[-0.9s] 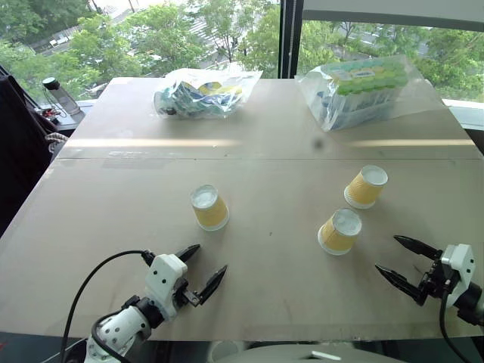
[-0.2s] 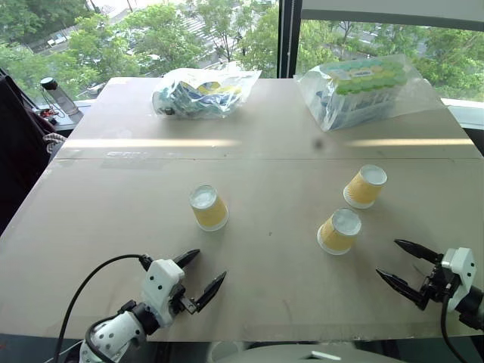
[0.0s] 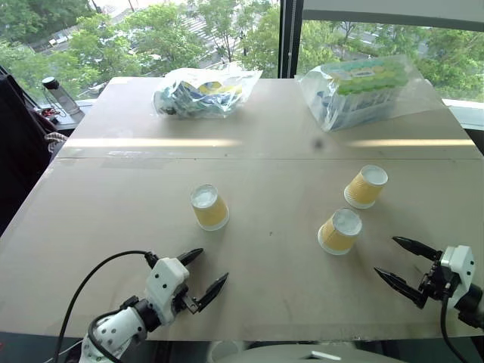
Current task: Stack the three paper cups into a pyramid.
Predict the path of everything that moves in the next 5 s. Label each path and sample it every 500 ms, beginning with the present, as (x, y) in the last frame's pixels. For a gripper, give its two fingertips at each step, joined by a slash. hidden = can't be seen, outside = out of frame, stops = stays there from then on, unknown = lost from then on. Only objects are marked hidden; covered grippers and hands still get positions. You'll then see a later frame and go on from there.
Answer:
yellow paper cup: (340, 231) (340, 231) (338, 231) (298, 196) (281, 180) stops
yellow paper cup: (365, 187) (365, 187) (365, 187) (365, 187) (365, 187) (365, 186) (365, 185) (356, 181) (312, 179) stops
yellow paper cup: (209, 208) (209, 208) (209, 208) (209, 208) (209, 208) (209, 208) hidden hidden (209, 208) (209, 208) (198, 202)
left gripper: (203, 249)/(228, 273) (246, 225)/(257, 272) (247, 221)/(258, 269) (223, 204)/(244, 238) (220, 187)/(246, 215) (238, 179)/(263, 209) (251, 179)/(275, 211) (258, 182)/(281, 216) (233, 190)/(256, 219) (228, 188)/(253, 214) (176, 181)/(215, 193)
right gripper: (392, 237)/(374, 267) (352, 204)/(334, 237) (340, 206)/(328, 231) (297, 171)/(284, 192) (298, 149)/(280, 173) (334, 145)/(311, 170) (359, 156)/(336, 172) (369, 161)/(348, 171) (321, 158)/(302, 171) (320, 157)/(296, 176) (357, 177)/(338, 207)

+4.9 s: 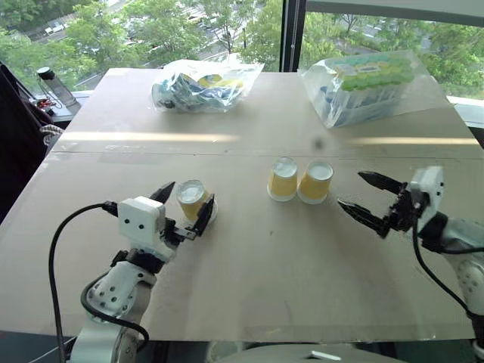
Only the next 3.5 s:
yellow paper cup: (197, 203) (199, 200) (198, 200) (204, 181) (267, 155) (301, 146) (304, 150) (304, 152)
left gripper: (175, 181)/(214, 194) (181, 180)/(217, 189) (184, 180)/(209, 185) (191, 160)/(216, 168) (265, 128)/(282, 143) (307, 117)/(318, 137) (308, 105)/(322, 132) (305, 79)/(323, 116)
right gripper: (358, 173)/(337, 200) (356, 194)/(341, 231) (352, 192)/(338, 231) (349, 193)/(339, 238) (374, 187)/(353, 219) (392, 183)/(362, 210) (394, 184)/(364, 212) (389, 185)/(360, 215)

